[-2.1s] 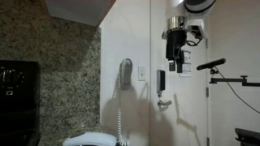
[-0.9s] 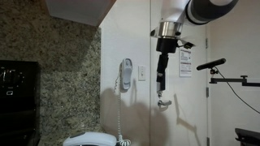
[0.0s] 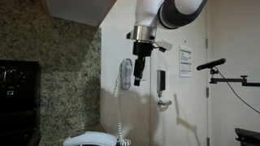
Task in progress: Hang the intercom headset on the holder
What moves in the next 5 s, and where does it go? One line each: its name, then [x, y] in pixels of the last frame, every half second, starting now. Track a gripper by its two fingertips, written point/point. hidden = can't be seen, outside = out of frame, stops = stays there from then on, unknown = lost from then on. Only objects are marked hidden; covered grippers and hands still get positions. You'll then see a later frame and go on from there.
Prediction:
gripper: [139, 79]/[136, 86] [139, 81]/[137, 88] [129, 88]/[134, 97] [118, 94]/[128, 105] [113, 96]/[119, 106] [116, 102]/[118, 112] [112, 111]/[114, 121] [112, 112]/[114, 123] [109, 120]/[114, 132] [103, 123]/[106, 135] [99, 125]/[101, 137]

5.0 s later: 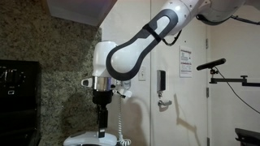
white intercom handset: [90, 139] [90, 139] [90, 139] [90, 139] [90, 139] [90, 139] [89, 138] [87, 137] [79, 136] [70, 135] [71, 134]
gripper: [99, 125]/[101, 137] [99, 126]/[102, 139] [97, 130]/[99, 143] [95, 131]/[97, 144] [94, 128]/[94, 142] [93, 132]/outside [92, 137]/outside [91, 136]/[92, 144] [82, 131]/[81, 142] [74, 133]/[73, 144] [74, 132]/[73, 143]

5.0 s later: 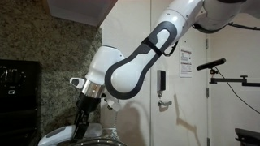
white intercom handset: [71, 134] [72, 135] [67, 131] [81, 125] [84, 125] [89, 132] [100, 125] [110, 109] [112, 81] [117, 62] [123, 57]
gripper: [74, 132]/[73, 143] [74, 135]/outside [71, 129]/[70, 141] [84, 121]/[84, 133] [86, 122]/[86, 133] [91, 127]/[92, 140] [101, 122]/[104, 135] [116, 108]/[119, 121] [111, 80]/[112, 89] [116, 63]/[115, 68] [122, 58]/[120, 61]

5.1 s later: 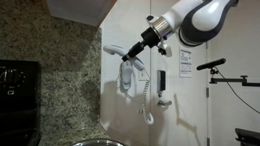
white intercom handset: [125, 56] [128, 58] [129, 59] [128, 58] [124, 49] [121, 46] [121, 56] [120, 58] [118, 58] [114, 53] [116, 59]
gripper: [124, 58]/[122, 61] [128, 60]/[126, 62] [128, 61]/[126, 63] [128, 61]/[126, 64] [124, 50]/[120, 49] [119, 46]/[112, 43] [122, 59]/[115, 56] [124, 67]/[116, 65] [120, 60]/[112, 57] [114, 53]/[106, 50] [119, 60]/[110, 57]

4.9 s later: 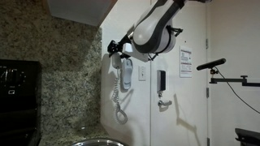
white intercom handset: [116, 59] [121, 62] [126, 66] [132, 70] [141, 75] [148, 79] [148, 81] [149, 82] [152, 82] [151, 83] [140, 80]
gripper: [118, 59]/[110, 57] [124, 64]/[116, 60] [130, 68]/[122, 64] [134, 70]/[125, 66] [140, 75]/[131, 71] [153, 81]/[143, 80] [153, 82]/[144, 80] [152, 81]/[143, 80] [155, 82]/[146, 82] [156, 82]/[147, 83] [141, 78]/[132, 77]

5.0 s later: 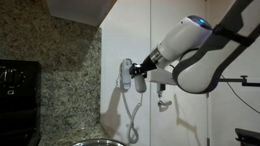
white intercom handset: [140, 80] [114, 62] [95, 38] [91, 31] [91, 31] [91, 32] [95, 37] [105, 52] [110, 57] [110, 57] [114, 64]
gripper: [141, 78]/[132, 77] [115, 60]/[104, 55] [98, 40]/[85, 29] [95, 37]/[83, 25] [95, 37]/[83, 25] [95, 37]/[83, 25] [99, 40]/[86, 29] [111, 53]/[99, 45] [114, 60]/[104, 53] [114, 58]/[104, 50] [119, 67]/[109, 61]

